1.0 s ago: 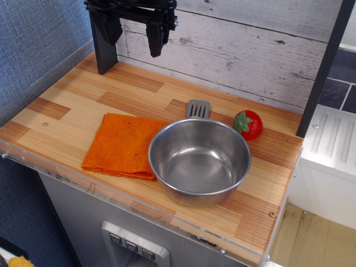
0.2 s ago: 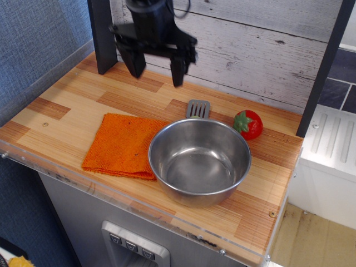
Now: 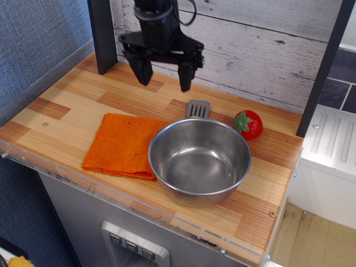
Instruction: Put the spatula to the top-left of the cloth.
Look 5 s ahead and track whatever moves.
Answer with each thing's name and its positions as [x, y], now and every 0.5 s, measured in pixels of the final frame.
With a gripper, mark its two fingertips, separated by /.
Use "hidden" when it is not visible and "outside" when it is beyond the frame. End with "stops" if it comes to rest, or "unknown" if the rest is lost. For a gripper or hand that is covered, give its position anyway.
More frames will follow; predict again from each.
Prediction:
green-handled spatula: [195, 120] [194, 120] [192, 121] [190, 118] [188, 116] [183, 92] [176, 51] [137, 42] [98, 33] [101, 60] [111, 84]
black robot gripper: [144, 85]/[185, 91] [161, 107]/[200, 115] [169, 117]/[207, 125] [172, 122]/[200, 127] [176, 126]/[192, 129] [171, 103]/[188, 107] [164, 64]/[182, 69] [125, 55]/[144, 60] [87, 46]/[105, 51] [91, 74]/[107, 80] [101, 96]/[117, 102]

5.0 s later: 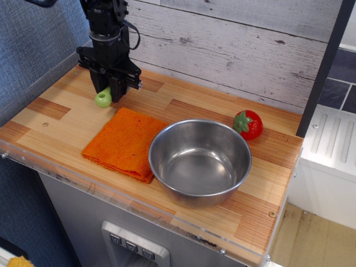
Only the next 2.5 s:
green-handled spatula: [111, 84] [110, 90] [112, 95] stops
black robot gripper: [101, 96]/[117, 102] [99, 100]/[115, 107] [98, 103]/[116, 110] [92, 97]/[123, 107] [88, 67]/[121, 77] [85, 48]/[120, 60]

